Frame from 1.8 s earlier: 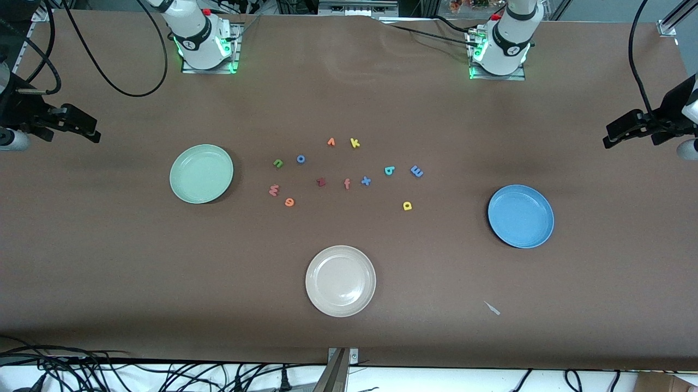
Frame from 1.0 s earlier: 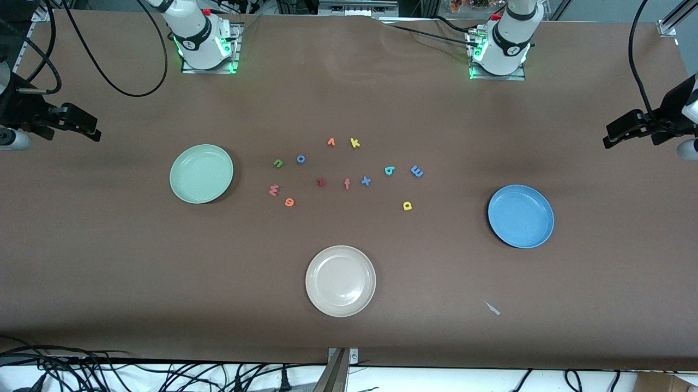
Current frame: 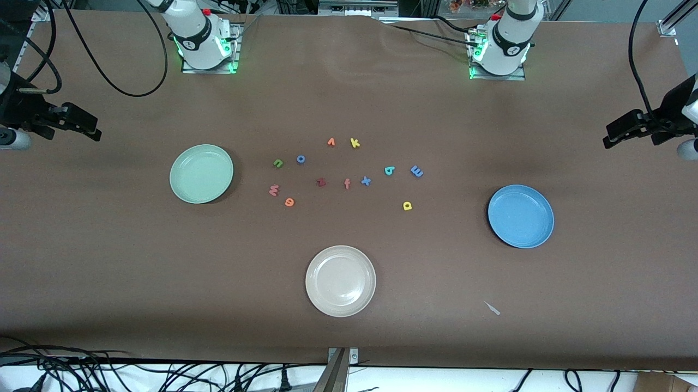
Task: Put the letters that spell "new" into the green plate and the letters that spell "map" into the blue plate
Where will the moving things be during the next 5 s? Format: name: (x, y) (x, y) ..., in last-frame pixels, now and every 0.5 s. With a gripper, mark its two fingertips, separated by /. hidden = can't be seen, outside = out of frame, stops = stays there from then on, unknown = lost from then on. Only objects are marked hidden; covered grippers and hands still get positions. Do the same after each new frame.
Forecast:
robot's left gripper: (606, 144)/(651, 141) (606, 144)/(651, 141) (606, 144)/(651, 141) (606, 144)/(651, 141) (606, 144)/(651, 141) (606, 144)/(651, 141) (606, 144)/(651, 141) (606, 144)/(651, 141) (603, 147)/(647, 144) (600, 151)/(644, 149) (600, 155)/(643, 153)

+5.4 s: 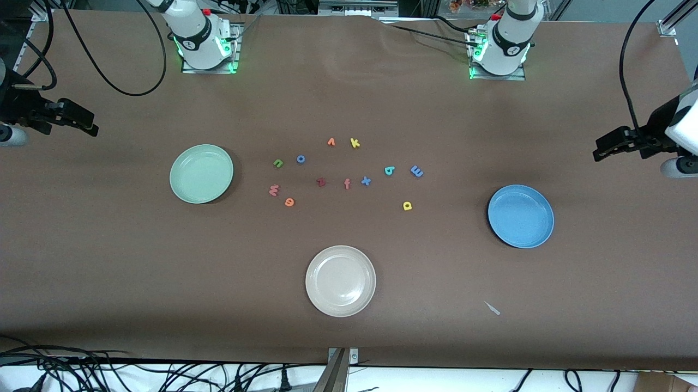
robot's left gripper: (595, 157)/(638, 155) (562, 164)/(603, 163) (513, 163)/(551, 158) (469, 168)/(503, 159) (429, 171)/(457, 159) (407, 179)/(431, 166) (405, 179)/(428, 165) (404, 178)/(421, 165) (405, 178)/(419, 167) stops
robot's right gripper: (52, 131)/(95, 132) (52, 131)/(95, 133) (52, 131)/(95, 133) (51, 131)/(94, 133) (53, 131)/(95, 133) (95, 145)/(134, 144) (168, 159)/(203, 163) (236, 153)/(263, 166) (266, 156)/(282, 173) (274, 158)/(287, 171) (276, 162)/(284, 170)

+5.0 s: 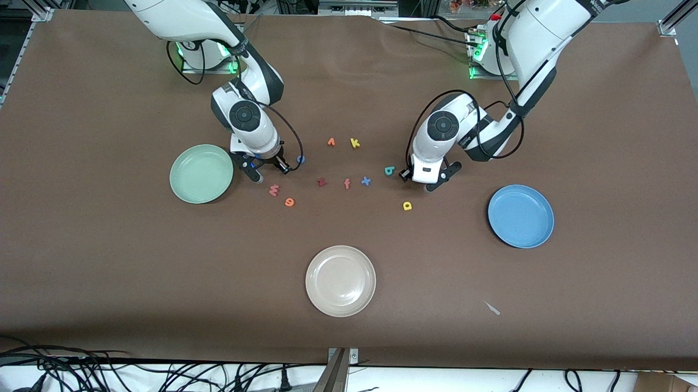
robot's left gripper: (408, 176)/(415, 170) (412, 181)/(418, 176) (431, 195)/(439, 190) (494, 217)/(503, 215) (513, 217)/(532, 219) (465, 210)/(495, 213) (414, 206)/(443, 205) (396, 207)/(422, 203) (396, 207)/(415, 204) (398, 206)/(411, 203) (403, 206)/(411, 204)
robot's right gripper: (276, 162)/(284, 170) (273, 166)/(278, 171) (223, 171)/(229, 175) (203, 168)/(213, 175) (208, 168)/(231, 184) (242, 178)/(263, 195) (260, 182)/(282, 194) (265, 186)/(284, 193) (271, 188)/(278, 191) (262, 190)/(269, 193) (206, 185)/(214, 188)

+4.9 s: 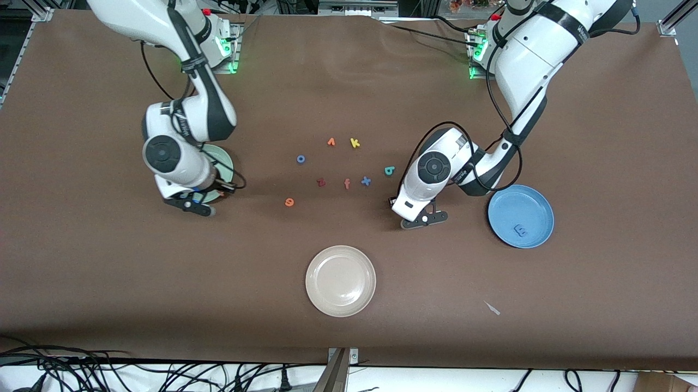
orange letter e: (289, 201) (289, 201) (289, 201) (289, 201) hidden hidden hidden (189, 184) stops
robot's left gripper: (402, 206)/(410, 204) (425, 208)/(433, 207) (482, 219)/(490, 219) (506, 216)/(517, 218) (496, 210)/(526, 215) (434, 188)/(463, 189) (387, 161)/(415, 161) (379, 170)/(405, 168) (382, 168)/(400, 167) stops
robot's right gripper: (219, 187)/(227, 189) (197, 180)/(214, 185) (237, 186)/(262, 200) (272, 200)/(289, 219) (282, 198)/(298, 215) (287, 204)/(293, 210) (242, 200)/(249, 206) (185, 183)/(196, 186) (171, 173)/(200, 181) (130, 161)/(166, 166) (78, 152)/(116, 158)

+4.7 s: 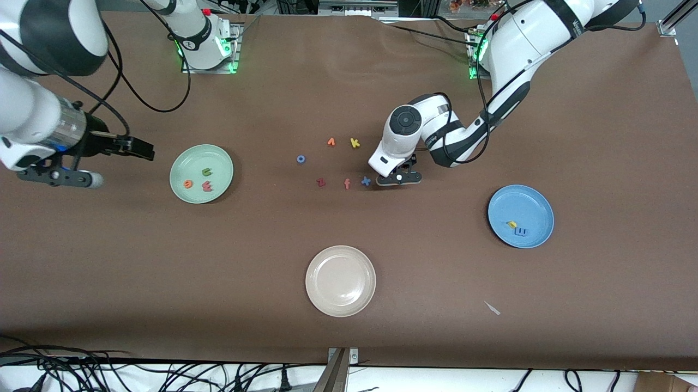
robot's left gripper: (385, 170)/(395, 169) (385, 170)/(395, 169) (402, 182)/(413, 182) (455, 206)/(466, 206) (507, 210)/(519, 213) (511, 207)/(539, 216) (527, 200)/(560, 209) (565, 192)/(601, 194) (601, 159)/(642, 157) (603, 147)/(647, 146) (600, 149)/(644, 148)
robot's right gripper: (112, 152)/(151, 157) (56, 142)/(97, 148) (61, 125)/(103, 130) (61, 127)/(103, 132) (69, 125)/(109, 130) stops

